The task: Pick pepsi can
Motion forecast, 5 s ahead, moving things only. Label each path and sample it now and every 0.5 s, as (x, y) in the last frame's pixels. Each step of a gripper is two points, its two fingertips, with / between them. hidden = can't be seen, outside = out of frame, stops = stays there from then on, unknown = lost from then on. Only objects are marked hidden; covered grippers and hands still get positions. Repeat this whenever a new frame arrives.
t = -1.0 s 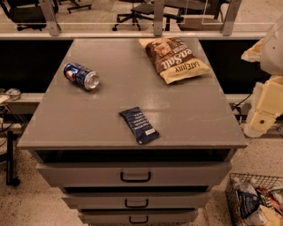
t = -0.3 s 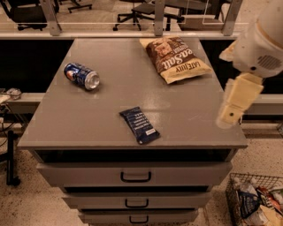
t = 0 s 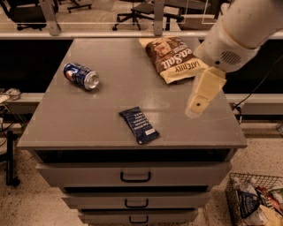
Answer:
blue pepsi can: (81, 76) (81, 76) (81, 76) (81, 76) (81, 76) (81, 76) (81, 76) (81, 76) (82, 77) (84, 73) (91, 68)
robot gripper: (191, 115)/(194, 53) (158, 104)/(168, 48) (138, 102)/(150, 49) (105, 94)/(121, 48) (79, 88)/(99, 48) (67, 87)/(88, 51) (64, 86)/(83, 56) (64, 86)/(82, 61) (67, 83)/(79, 68) (68, 77)/(80, 62) (73, 70)/(85, 56)

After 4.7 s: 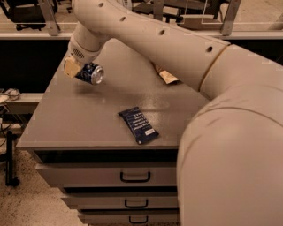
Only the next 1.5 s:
blue pepsi can: (85, 71) (93, 66) (101, 61) (106, 58)
robot gripper: (68, 75)/(80, 60) (76, 67)/(88, 54) (84, 60)/(96, 47) (89, 56)/(101, 42)

